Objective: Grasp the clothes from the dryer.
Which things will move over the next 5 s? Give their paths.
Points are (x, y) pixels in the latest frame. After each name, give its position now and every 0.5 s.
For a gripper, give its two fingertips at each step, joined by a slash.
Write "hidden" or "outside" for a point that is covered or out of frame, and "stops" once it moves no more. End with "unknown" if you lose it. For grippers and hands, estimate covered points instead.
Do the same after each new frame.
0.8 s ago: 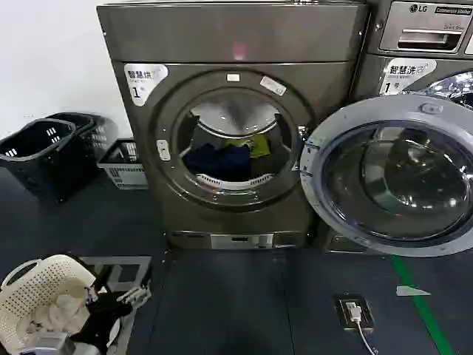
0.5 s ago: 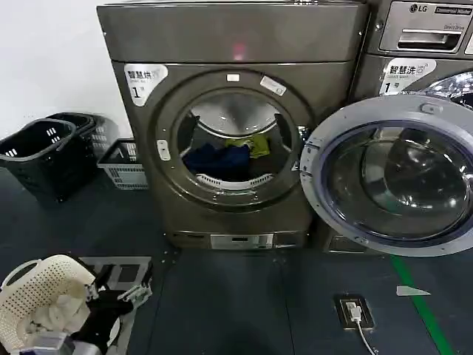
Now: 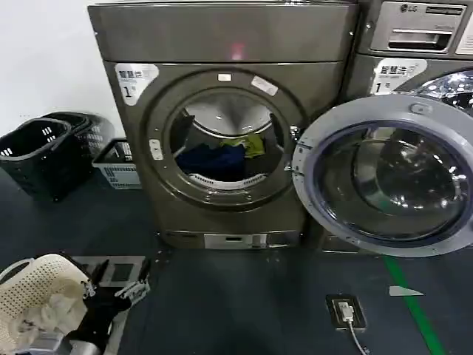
dark blue garment: (211, 162) (202, 162) (193, 161) (187, 163) (185, 169) (184, 178) (181, 187) (179, 195) (177, 200) stops
left gripper: (108, 260)/(148, 260) (108, 257)/(149, 258) (108, 255)/(150, 256) (111, 251)/(154, 253) (115, 248)/(157, 251) (117, 247)/(158, 249) (121, 242)/(163, 244) (126, 237)/(167, 238) (135, 212)/(174, 213) (162, 180)/(197, 178) (180, 158)/(210, 156)

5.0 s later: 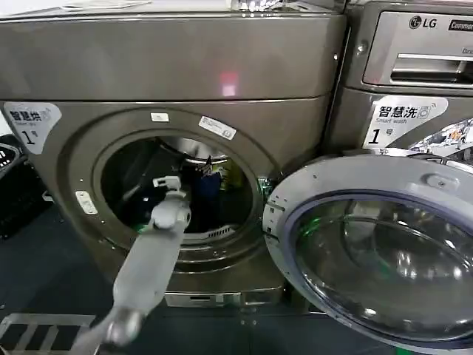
dark blue garment: (177, 200) (177, 200) (177, 200) (177, 200) (177, 200) (179, 201) (180, 202) (188, 202) (202, 201) (214, 192) (206, 186)
left gripper: (180, 158)/(210, 156) (182, 174)/(209, 175) (183, 190)/(207, 194) (178, 201)/(200, 207) (168, 207)/(189, 216) (171, 210)/(187, 217) (177, 212)/(186, 216) (189, 207)/(194, 209) (210, 192)/(214, 194) (210, 166)/(215, 168) (191, 154)/(197, 154)

